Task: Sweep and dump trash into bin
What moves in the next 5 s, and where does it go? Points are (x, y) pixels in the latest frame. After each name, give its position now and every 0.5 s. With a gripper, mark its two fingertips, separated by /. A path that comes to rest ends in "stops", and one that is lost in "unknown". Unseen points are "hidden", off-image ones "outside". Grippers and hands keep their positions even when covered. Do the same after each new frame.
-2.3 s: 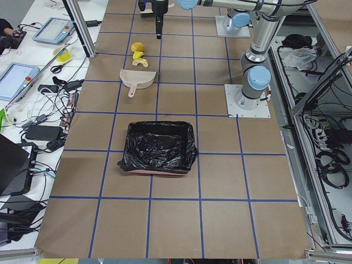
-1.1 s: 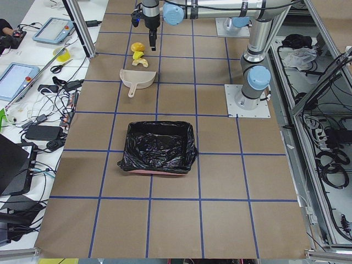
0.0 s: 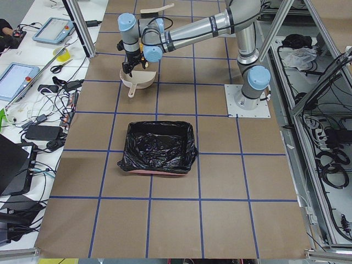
robot's left gripper: (132, 76)/(144, 69) (123, 82)/(138, 79) (124, 86)/(139, 87) (125, 90)/(140, 92) (126, 91)/(140, 93) (129, 92)/(134, 93) stops
robot's right gripper: outside outside (166, 0)/outside (165, 7)/(163, 1) (167, 10)/(164, 4) (168, 12)/(166, 7) (169, 13)/(167, 8) (169, 13)/(167, 9) (168, 12)/(167, 10) (166, 11)/(166, 9) (161, 15)/(161, 13)

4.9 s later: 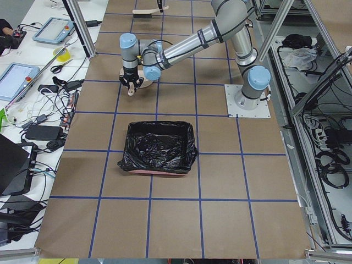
beige hand brush with black bristles: (147, 13) (146, 23) (147, 32) (147, 37) (148, 42) (148, 48) (146, 56) hidden hidden hidden (149, 50)
pale yellow curved food piece: hidden hidden hidden hidden hidden hidden (139, 69) (139, 72) (139, 74) stops
robot's right gripper: (161, 14)/(161, 12) (161, 24)/(161, 22) (163, 34)/(163, 32) (162, 39)/(162, 37) (162, 45)/(162, 43) (161, 51)/(162, 49) (160, 60)/(161, 57) (161, 65)/(162, 63) (161, 70)/(162, 68) (161, 71)/(162, 69) (162, 63)/(163, 61)

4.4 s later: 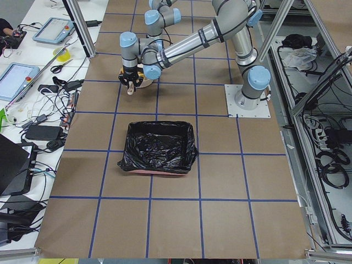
beige dustpan: (137, 79) (137, 79) (136, 77) (134, 69) (133, 64) (136, 66) (143, 80) (151, 101) (154, 117) (154, 128) (154, 139)
beige hand brush with black bristles: hidden hidden (148, 44) (145, 27) (143, 12) (143, 8) (144, 7) (144, 7) (144, 8) stops
orange round toy food: (127, 71) (127, 71) (126, 69) (123, 61) (121, 55) (124, 57) (130, 69) (137, 90) (142, 106) (147, 118) (152, 130)
pale yellow curved food piece: (139, 76) (139, 76) (138, 74) (137, 68) (136, 64) (140, 69) (146, 83) (154, 103) hidden hidden hidden
robot's left gripper: (130, 90)/(135, 91) (130, 90)/(135, 91) (130, 89)/(135, 90) (129, 86)/(135, 86) (131, 80)/(136, 80) (134, 82)/(140, 82) (139, 106)/(146, 106) (146, 135)/(154, 136) (150, 153)/(159, 154) (143, 161)/(152, 162) (129, 150)/(138, 151)
robot's right gripper: (161, 71)/(162, 69) (161, 66)/(162, 63) (162, 55)/(163, 53) (159, 32)/(160, 29) (158, 11)/(159, 9) (158, 8)/(158, 5) (158, 9)/(158, 7) (158, 10)/(158, 8) (158, 11)/(158, 9) stops

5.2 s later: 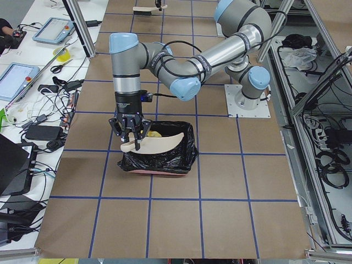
beige dustpan: (153, 144) (148, 129) (143, 113) (140, 99) (137, 84) (136, 78) (136, 79) (138, 81) stops
orange round toy food: (154, 136) (158, 137) (162, 137) stops
robot's left gripper: (129, 149)/(138, 150) (121, 141)/(130, 143) (119, 121)/(127, 124) (119, 101)/(126, 103) (126, 96)/(132, 97) (129, 95)/(134, 95) (132, 94)/(137, 95) stops
robot's right gripper: (160, 12)/(161, 11) (161, 13)/(161, 11) (161, 13)/(161, 11) (161, 13)/(161, 11) (161, 13)/(161, 11) (161, 13)/(162, 12) (161, 14)/(162, 11) (161, 14)/(162, 11) (159, 11)/(160, 6) outside outside

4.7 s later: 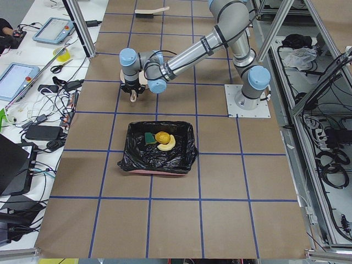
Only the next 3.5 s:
robot's left gripper: (132, 95)/(137, 96) (131, 95)/(139, 96) (128, 91)/(142, 91) (138, 77)/(153, 74) (151, 65)/(165, 57) (164, 61)/(170, 49) (168, 50)/(168, 39) (166, 46)/(167, 36)

